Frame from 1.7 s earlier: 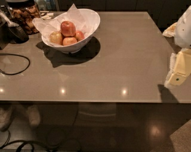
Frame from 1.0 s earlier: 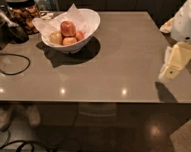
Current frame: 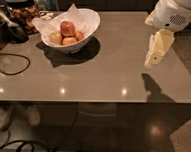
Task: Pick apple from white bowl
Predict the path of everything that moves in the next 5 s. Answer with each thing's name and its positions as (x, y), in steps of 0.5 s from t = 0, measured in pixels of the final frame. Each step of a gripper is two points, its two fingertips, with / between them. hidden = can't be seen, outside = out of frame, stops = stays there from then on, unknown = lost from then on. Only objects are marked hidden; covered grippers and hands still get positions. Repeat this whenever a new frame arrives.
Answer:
robot gripper with cream fingers: (148, 66)/(145, 23) (136, 59)/(140, 19) (125, 49)/(134, 14) (119, 48)/(129, 14) (107, 44)/(117, 13) (102, 42)/(110, 12) (94, 38)/(101, 8) (89, 35)/(96, 5) (88, 35)/(95, 6) (81, 35)/(90, 9) (76, 34)/(85, 10)

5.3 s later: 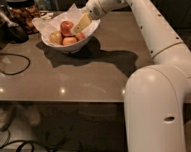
red apple: (68, 29) (68, 29) (68, 29) (68, 29) (68, 29) (68, 29) (68, 29) (68, 29) (68, 28) (68, 27) (68, 25)
robot gripper with cream fingers: (73, 32)/(82, 10) (71, 32)/(81, 11) (69, 33)/(80, 12) (68, 33)/(79, 13) (67, 36)/(77, 16) (66, 37)/(75, 18) (67, 38)/(74, 20) (66, 36)/(72, 21) (65, 35)/(69, 23) (65, 34)/(69, 21) (64, 32)/(69, 20)

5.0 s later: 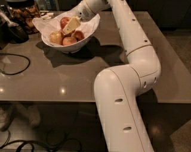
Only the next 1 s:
red apple: (68, 25) (63, 20) (59, 16)
robot gripper with cream fingers: (64, 32)/(69, 20) (60, 28)/(66, 15) (56, 23)/(62, 10)

